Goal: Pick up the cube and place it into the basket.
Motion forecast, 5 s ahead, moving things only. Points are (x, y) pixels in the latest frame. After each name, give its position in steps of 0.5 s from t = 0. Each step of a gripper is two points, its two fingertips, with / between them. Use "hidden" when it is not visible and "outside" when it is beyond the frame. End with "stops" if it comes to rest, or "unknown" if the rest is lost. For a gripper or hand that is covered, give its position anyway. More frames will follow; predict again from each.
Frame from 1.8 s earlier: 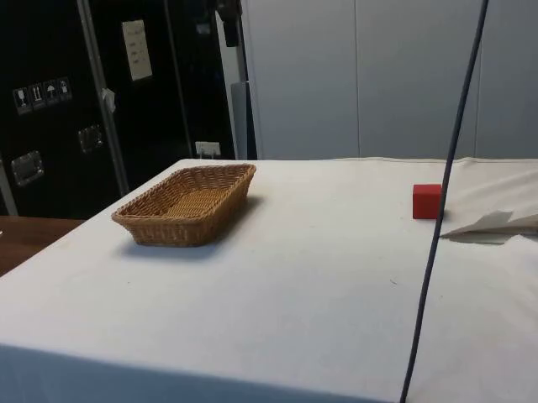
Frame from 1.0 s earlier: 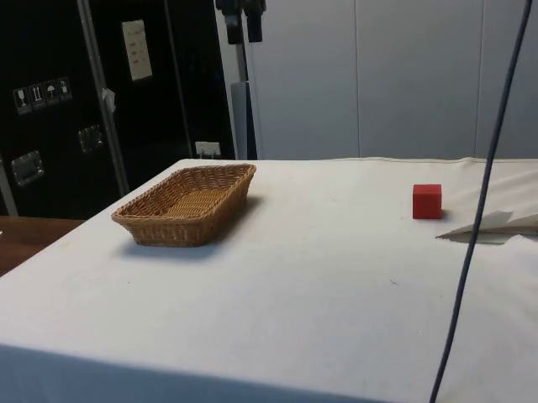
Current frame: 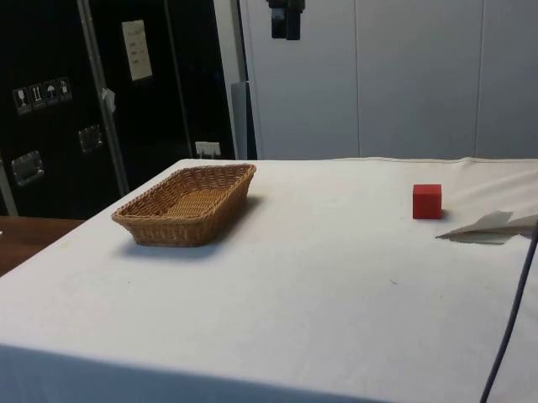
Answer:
black robot gripper: (279, 37)/(293, 39) (302, 38)/(314, 42) (319, 44)/(330, 49) (331, 41)/(342, 46) (360, 44)/(367, 44) (381, 61)/(385, 58) (402, 77)/(404, 71) (412, 94)/(414, 86) (422, 115)/(422, 103) (428, 133)/(426, 120) (426, 149)/(425, 135)

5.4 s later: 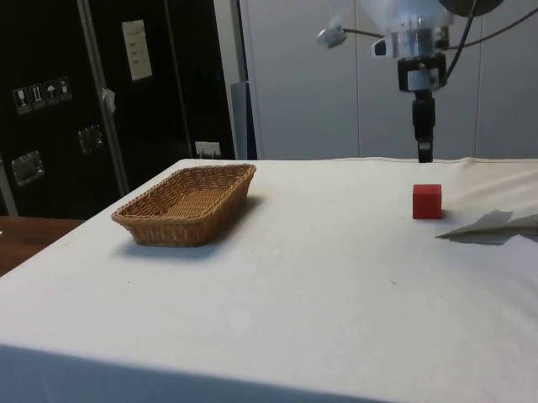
black robot gripper: (425, 161)/(425, 146) (428, 178)/(426, 162) (430, 196)/(429, 178) (433, 201)/(431, 183) (435, 205)/(433, 187) (435, 209)/(432, 191) (432, 211)/(430, 193) (432, 213)/(430, 196) (433, 215)/(431, 198) stops

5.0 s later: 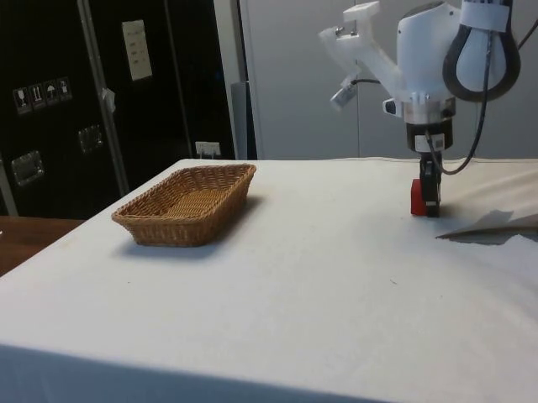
red cube: (425, 197) (420, 187) (408, 173) (388, 146) (372, 123) (356, 95) (338, 69) (318, 46) (305, 45) (287, 47) (263, 49)
black robot gripper: (433, 216)/(430, 201) (428, 205)/(426, 191) (415, 191)/(414, 177) (396, 163)/(396, 152) (379, 141)/(380, 131) (363, 112)/(365, 104) (346, 86)/(348, 80) (326, 62)/(328, 59) (314, 61)/(316, 57) (295, 62)/(299, 58) (271, 65)/(276, 60)

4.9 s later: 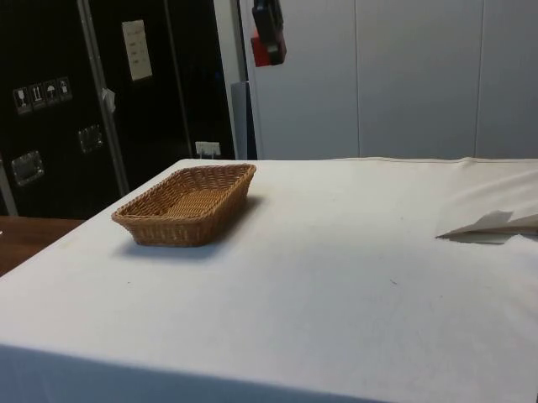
red cube: (268, 48) (242, 52) (215, 57) (191, 64) (178, 78) (167, 95) (166, 113) (171, 141) (178, 165) (182, 187) (184, 198)
black robot gripper: (277, 64)/(282, 60) (248, 68)/(255, 64) (220, 73)/(229, 67) (195, 81)/(206, 74) (181, 97)/(191, 89) (168, 114)/(180, 104) (166, 132)/(179, 122) (172, 160)/(184, 149) (178, 183)/(190, 170) (181, 205)/(193, 191) (182, 216)/(194, 201)

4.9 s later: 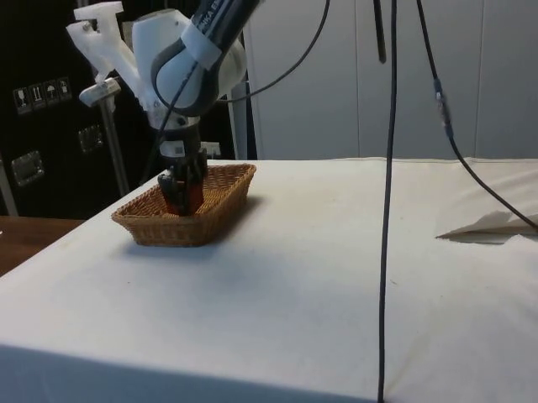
black robot gripper: (182, 215)/(194, 201) (182, 220)/(195, 205) (182, 222)/(194, 207) (176, 225)/(202, 201) (173, 218)/(198, 193) (169, 194)/(195, 172) (164, 170)/(192, 151) (159, 151)/(187, 135) (168, 146)/(195, 130) (177, 140)/(203, 125) (185, 132)/(211, 118)

